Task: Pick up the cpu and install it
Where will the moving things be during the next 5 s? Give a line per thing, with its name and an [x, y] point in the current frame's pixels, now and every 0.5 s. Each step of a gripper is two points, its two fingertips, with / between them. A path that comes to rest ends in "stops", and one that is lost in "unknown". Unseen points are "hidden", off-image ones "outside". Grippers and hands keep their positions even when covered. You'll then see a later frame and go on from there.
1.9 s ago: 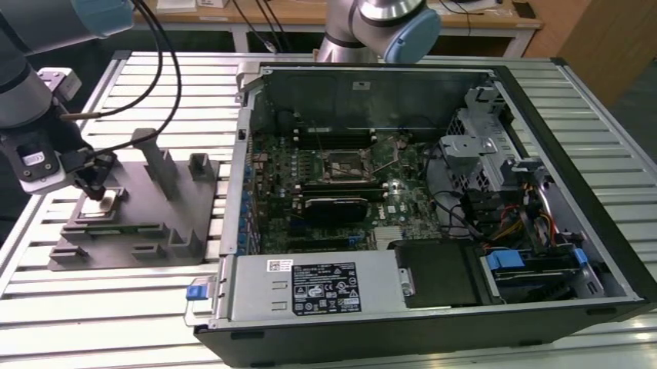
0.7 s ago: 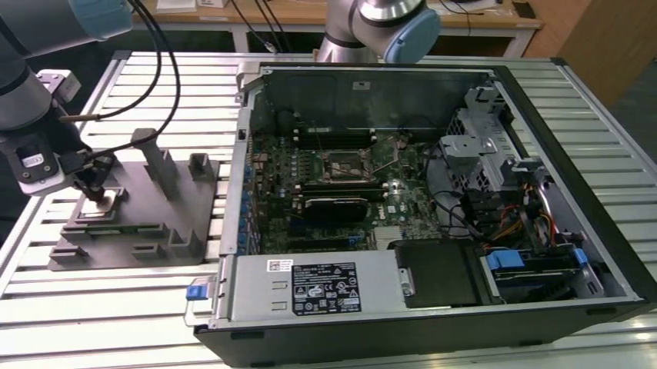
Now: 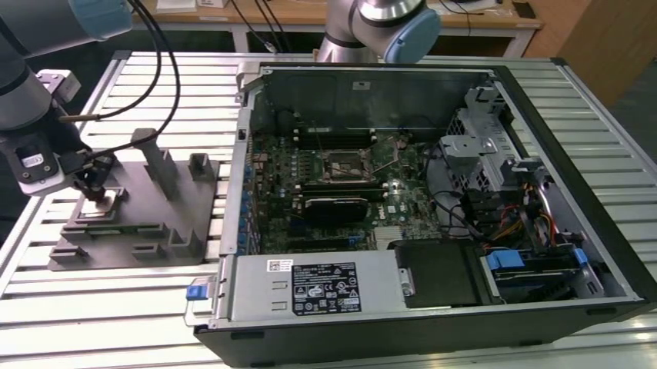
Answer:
gripper: [106, 202]/[105, 202] [112, 202]/[98, 201] [117, 201]/[92, 201] [121, 201]/[87, 200] [121, 201]/[87, 200] [121, 201]/[87, 201] [122, 202]/[88, 201] stops

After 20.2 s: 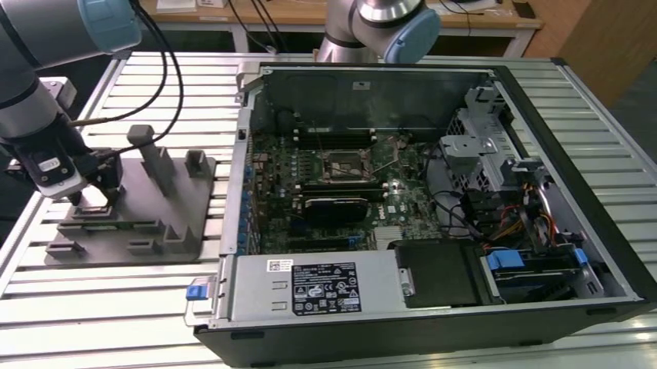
silver CPU chip: [93, 198] [91, 196] [88, 193] [85, 190] [83, 187] [80, 183] [78, 180] [75, 177] [70, 172] [66, 167] [61, 161]
gripper: [119, 204]/[90, 206] [117, 201]/[87, 203] [115, 199]/[85, 201] [113, 196]/[82, 198] [111, 193]/[80, 195] [109, 192]/[78, 194] [107, 189]/[76, 191] [104, 185]/[72, 186] [100, 181]/[68, 182] [96, 176]/[64, 177] [93, 172]/[59, 172]

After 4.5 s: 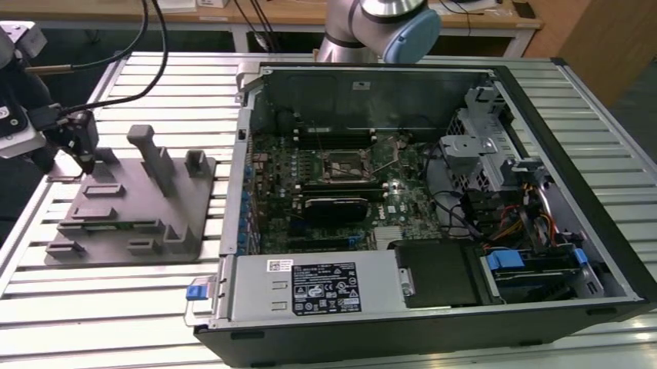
silver CPU chip: [66, 167] [61, 161] [55, 156] [50, 150] [45, 145] [38, 137] [32, 131] [25, 123] [17, 114] [12, 104] [8, 94]
gripper: [96, 176]/[64, 177] [93, 172]/[59, 172] [88, 166]/[54, 167] [83, 160]/[49, 160] [79, 154]/[43, 154] [74, 148]/[37, 148] [69, 142]/[32, 142] [64, 135]/[26, 135] [58, 128]/[19, 128] [51, 119]/[11, 119] [43, 109]/[2, 109]

